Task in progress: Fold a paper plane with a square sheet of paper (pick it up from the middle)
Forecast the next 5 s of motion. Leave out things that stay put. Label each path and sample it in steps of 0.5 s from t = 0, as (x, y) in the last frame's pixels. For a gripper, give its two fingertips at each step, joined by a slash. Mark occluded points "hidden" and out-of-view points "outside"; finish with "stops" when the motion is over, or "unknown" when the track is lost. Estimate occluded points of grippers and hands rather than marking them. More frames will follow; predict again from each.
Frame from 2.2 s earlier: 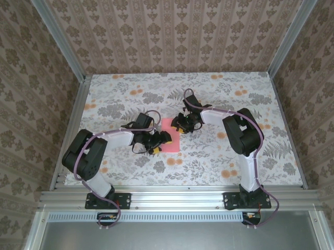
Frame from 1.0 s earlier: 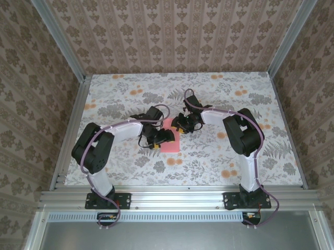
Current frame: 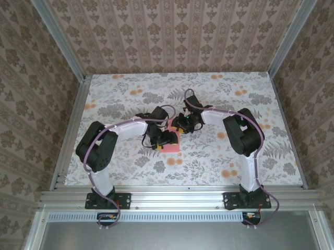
robot's left gripper: (163, 148)/(175, 144) (159, 146)/(171, 143) (159, 148)/(172, 145) (164, 149)/(177, 146) (162, 144)/(173, 139) (158, 142)/(169, 137) (154, 138)/(165, 132) (154, 141)/(165, 134) (159, 145)/(169, 137) (165, 146)/(171, 141) (164, 145)/(168, 141)
robot's right gripper: (173, 128)/(177, 131) (173, 128)/(177, 131) (173, 128)/(178, 131) (173, 128)/(177, 131) (173, 128)/(177, 131) (173, 128)/(177, 131) (173, 125)/(178, 127) (173, 122)/(178, 123) stops

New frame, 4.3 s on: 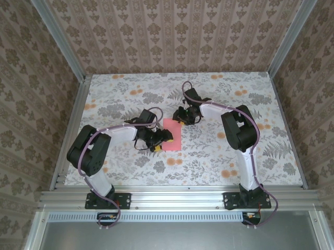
robot's left gripper: (162, 148)/(172, 141) (165, 145)/(169, 142) (166, 143)/(170, 139) (168, 143)/(173, 139) (166, 140)/(168, 138) (165, 139)/(165, 139) (164, 141)/(164, 141) (164, 141)/(170, 139) (170, 136)/(175, 134) (174, 133)/(179, 130) (173, 135)/(178, 132)
robot's right gripper: (175, 120)/(179, 122) (175, 120)/(179, 122) (175, 120)/(180, 122) (175, 120)/(180, 122) (175, 120)/(180, 122) (175, 119)/(179, 121) (173, 131)/(176, 132) (175, 134)/(177, 135) (175, 134)/(178, 135) (177, 132)/(179, 133) (177, 130)/(180, 132)

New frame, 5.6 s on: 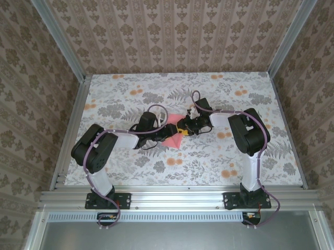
robot's left gripper: (173, 134)/(178, 131) (174, 134)/(177, 132) (174, 135)/(178, 132) (175, 134)/(177, 132) (174, 134)/(177, 132) (171, 136)/(176, 133) (169, 140)/(172, 139) stops

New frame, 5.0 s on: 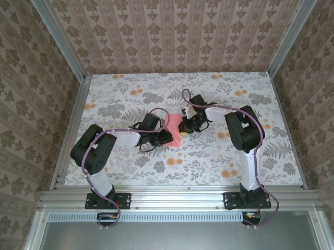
robot's left gripper: (169, 141)/(172, 140) (177, 135)/(179, 134) (178, 139)/(180, 138) (178, 140)/(180, 139) (178, 141)/(181, 140) (179, 141)/(181, 140) (181, 143)/(183, 142) (182, 147)/(184, 146) (176, 137)/(178, 136) stops

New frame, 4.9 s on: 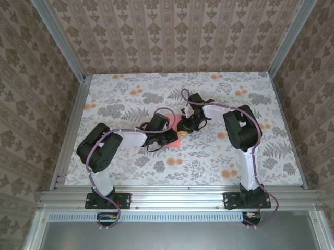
robot's left gripper: (175, 138)/(177, 138) (174, 138)/(176, 137) (176, 139)/(177, 138) (176, 138)/(179, 137) (174, 139)/(179, 137) (176, 140)/(180, 138) (179, 141)/(182, 139) stops
robot's right gripper: (178, 133)/(180, 133) (177, 132)/(180, 133) (179, 133)/(180, 133) (179, 133)/(180, 133) (180, 132)/(180, 133) (180, 132)/(181, 133) (180, 132)/(181, 132) (180, 132)/(181, 132) (182, 130)/(185, 131) (185, 129)/(186, 130) (185, 129)/(186, 129)

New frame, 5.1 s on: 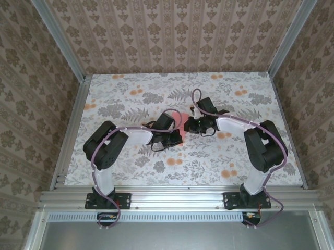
robot's left gripper: (181, 142)/(181, 142) (181, 142)/(181, 142) (178, 135)/(179, 135) (178, 130)/(178, 130) (176, 132)/(176, 132) (173, 131)/(174, 131) (167, 126)/(168, 125) (173, 124)/(174, 123) (173, 127)/(173, 126) stops
robot's right gripper: (184, 130)/(185, 130) (182, 133)/(182, 133) (182, 134)/(182, 134) (182, 134)/(182, 134) (182, 134)/(182, 135) (182, 135)/(183, 135) (182, 135)/(183, 135) (182, 135)/(183, 135) (182, 134)/(182, 134) (175, 132)/(175, 132) (176, 136)/(176, 136)

